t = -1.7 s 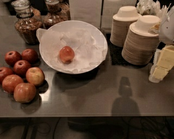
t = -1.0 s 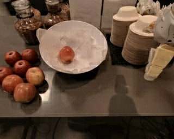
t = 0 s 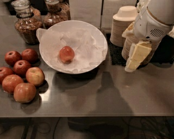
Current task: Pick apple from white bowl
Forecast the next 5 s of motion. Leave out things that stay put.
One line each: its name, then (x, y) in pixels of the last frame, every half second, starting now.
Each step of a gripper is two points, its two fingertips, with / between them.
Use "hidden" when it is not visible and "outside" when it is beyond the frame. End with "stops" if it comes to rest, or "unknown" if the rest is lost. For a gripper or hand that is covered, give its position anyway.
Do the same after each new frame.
robot gripper: (128, 71)/(123, 36) (125, 65)/(121, 42) (117, 62)/(114, 44) (106, 60)/(103, 42) (106, 64)/(102, 39) (111, 69)/(105, 36) (109, 69)/(102, 35) (103, 66)/(95, 34) (95, 63)/(88, 33) (104, 61)/(98, 32) (104, 54)/(101, 39)

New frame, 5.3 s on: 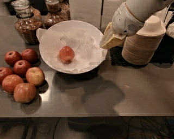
robot gripper: (102, 48)/(100, 45) (95, 49)/(94, 46) (89, 50)/(87, 48) (84, 52)/(81, 47) (81, 56)/(76, 41) (79, 59)/(71, 36) (76, 61)/(67, 35) (74, 62)/(67, 37) (73, 63)/(67, 38) (72, 62)/(68, 42) (73, 60)/(70, 45)

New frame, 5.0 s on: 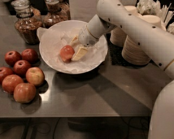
red apple: (68, 54) (67, 54) (67, 54) (66, 55) (63, 53) (79, 57) (86, 61) (87, 59) (86, 59) (85, 58) (85, 58)
robot gripper: (73, 60)/(70, 45) (73, 60)/(70, 44) (73, 60)/(69, 45) (71, 59)/(67, 44) (68, 57)/(64, 41) (72, 62)/(64, 33) (77, 64)/(67, 29) (81, 65)/(73, 34) (85, 66)/(79, 34) (89, 67)/(85, 34) (90, 67)/(86, 34)

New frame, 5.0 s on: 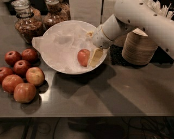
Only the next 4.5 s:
red apple: (85, 58) (85, 58) (85, 58) (84, 56) (84, 55) (84, 55) (84, 55) (84, 49) (84, 45) (85, 43)
robot gripper: (90, 67)/(86, 34) (88, 67)/(84, 35) (87, 67)/(81, 37) (85, 65)/(80, 41) (83, 62)/(80, 46) (83, 62)/(80, 46) (83, 62)/(80, 45) (84, 56)/(80, 39) (85, 53)/(80, 35) (86, 51)/(80, 33)

